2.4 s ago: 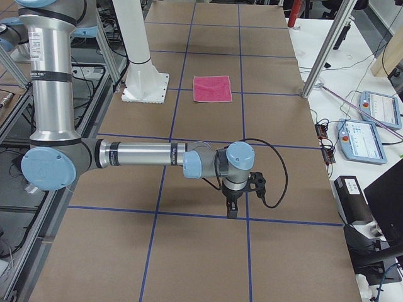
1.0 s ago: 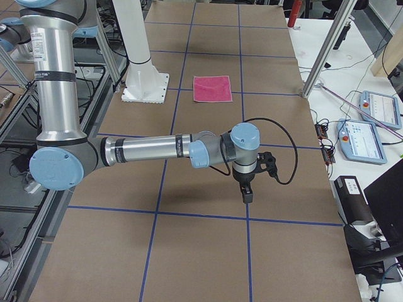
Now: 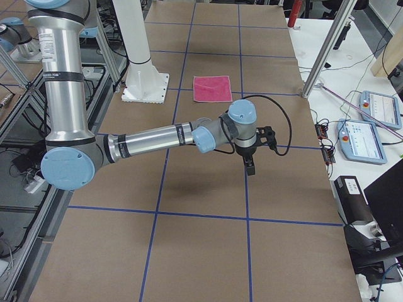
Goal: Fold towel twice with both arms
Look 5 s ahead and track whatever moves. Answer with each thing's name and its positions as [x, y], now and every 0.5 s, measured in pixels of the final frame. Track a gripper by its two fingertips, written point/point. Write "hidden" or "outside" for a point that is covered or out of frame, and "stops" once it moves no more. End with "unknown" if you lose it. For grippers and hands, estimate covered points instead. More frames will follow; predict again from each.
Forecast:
robot's left gripper: outside [236, 14]/[234, 17] [222, 36]/[223, 38] [211, 52]/[213, 53] [199, 63]/[202, 65] [193, 72]/[197, 74] [193, 74]/[197, 76] [194, 76]/[197, 78] [194, 77]/[197, 79] stops
robot's right gripper: [245, 154]/[250, 173] [242, 127]/[242, 144] [233, 108]/[230, 125] [222, 95]/[215, 110] [215, 88]/[207, 102] [213, 86]/[205, 100] stops

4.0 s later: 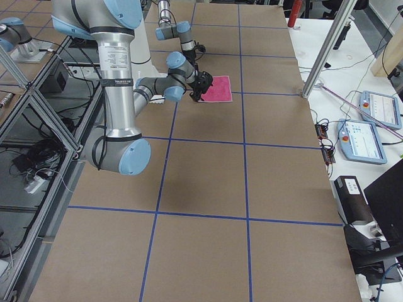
robot's right gripper: [211, 86]/[203, 100] [211, 86]/[203, 100] [211, 87]/[203, 100] [210, 88]/[203, 101] [209, 87]/[201, 99] [201, 91]/[194, 101] [196, 94]/[190, 103] [196, 97]/[191, 104] [196, 98]/[192, 104] stops

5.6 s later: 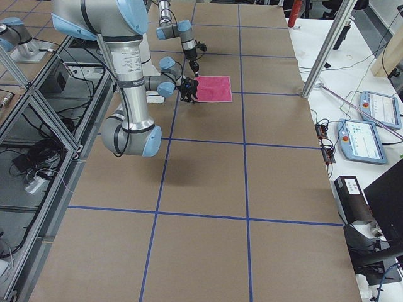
pink and grey towel: [212, 89] [214, 89] [214, 88] [213, 87] [212, 87] [214, 88] [217, 89] [219, 90] stops
robot's left gripper: [197, 78]/[197, 78] [197, 77]/[197, 77] [197, 76]/[197, 76] [197, 73]/[197, 73] [201, 71]/[201, 71] [205, 70]/[205, 70] [212, 71]/[212, 71] [217, 71]/[217, 71] [219, 73]/[219, 73] [222, 74]/[222, 74] [223, 74]/[223, 74]
robot's right gripper: [197, 99]/[194, 103] [197, 100]/[196, 100] [199, 96]/[199, 96] [195, 89]/[195, 89] [196, 91]/[196, 91] [205, 92]/[205, 92] [213, 90]/[213, 91] [218, 92]/[218, 92] [220, 92]/[219, 92] [222, 93]/[222, 93] [224, 96]/[224, 96]

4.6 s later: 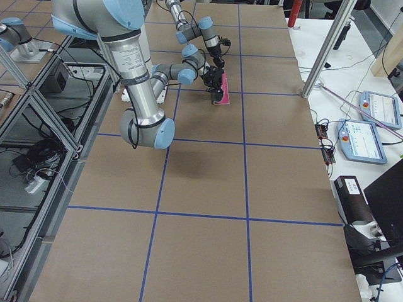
robot's left gripper: [223, 74]/[223, 74] [223, 74]/[223, 74] [223, 73]/[226, 75] [221, 70]/[225, 73] [222, 69]/[225, 71] [219, 69]/[222, 71] [215, 73]/[220, 75] [214, 76]/[218, 77] stops
robot's right gripper: [222, 93]/[222, 93] [224, 96]/[224, 96] [229, 91]/[226, 95] [235, 85]/[228, 96] [242, 87]/[236, 100] [250, 97]/[246, 110] [252, 108]/[252, 122] stops

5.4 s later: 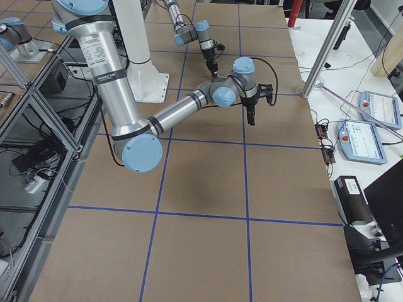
robot's left gripper: [214, 77]/[216, 78] [214, 77]/[215, 78] [215, 77]/[215, 77] [215, 72]/[215, 72] [216, 66]/[216, 66] [217, 69]/[217, 69] [219, 74]/[219, 74] [218, 79]/[218, 79] [217, 82]/[217, 82] [215, 83]/[215, 83] [214, 82]/[215, 84]

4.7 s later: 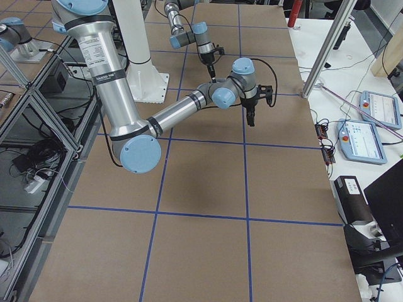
robot's left gripper: [215, 83]/[215, 83] [213, 80]/[215, 83] [219, 71]/[220, 76] [228, 45]/[226, 52] [237, 14]/[233, 21] outside/[229, 6] outside outside outside stops
robot's right gripper: [253, 111]/[252, 125] [253, 111]/[252, 125] [256, 115]/[256, 130] [257, 143]/[260, 159] [246, 183]/[250, 203] [228, 209]/[229, 232] [231, 199]/[231, 222] [231, 197]/[230, 219] [230, 200]/[230, 223] [231, 201]/[231, 224] [233, 200]/[235, 223]

